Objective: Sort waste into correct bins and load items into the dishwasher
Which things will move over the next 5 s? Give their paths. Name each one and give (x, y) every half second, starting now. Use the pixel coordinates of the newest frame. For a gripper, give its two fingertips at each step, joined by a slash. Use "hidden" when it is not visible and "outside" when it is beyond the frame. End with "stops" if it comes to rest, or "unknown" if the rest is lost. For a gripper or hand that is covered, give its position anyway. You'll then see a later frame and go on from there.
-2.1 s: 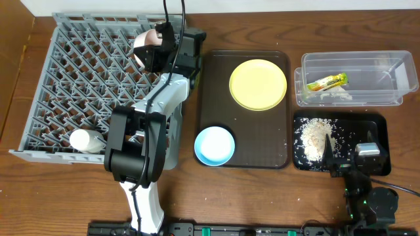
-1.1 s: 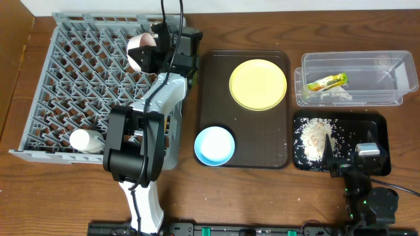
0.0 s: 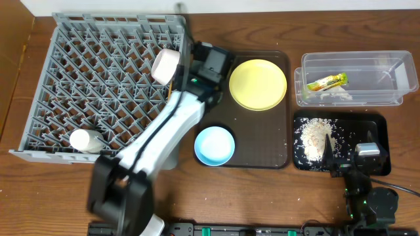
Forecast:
light blue bowl: (215, 146) (215, 146) (220, 145) (236, 147) (214, 137) (175, 121) (135, 105) (138, 105) (147, 108) (156, 110) (157, 111)
robot's left gripper: (178, 73)/(194, 76) (197, 125)/(215, 125) (200, 152)/(214, 152) (226, 148)/(234, 148) (201, 130)/(203, 130) (117, 109)/(118, 108) (120, 103)/(121, 103) (133, 102)/(139, 102) (157, 115)/(172, 112) (216, 84)/(231, 82) (226, 94)/(239, 91)

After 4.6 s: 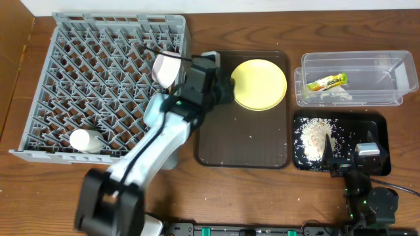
yellow plate: (258, 85) (256, 81) (254, 78) (252, 75) (160, 49) (112, 65) (109, 73) (118, 74) (126, 75) stops
robot's left gripper: (219, 82)/(234, 80) (227, 94)/(240, 92) (240, 96)/(241, 96) (225, 76)/(226, 75) (124, 62)/(125, 61) (78, 79)/(79, 78) (76, 82)/(77, 81) (99, 70)/(110, 68) (157, 82)/(175, 82) (192, 107)/(223, 116) (145, 103)/(183, 107)

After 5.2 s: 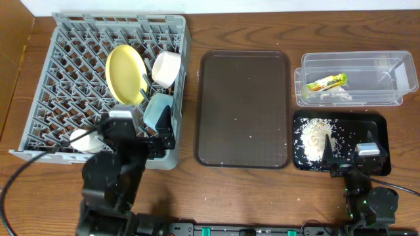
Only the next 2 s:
robot's left gripper: (129, 106)/(167, 107) (143, 126)/(176, 129) (148, 132)/(179, 135) stops

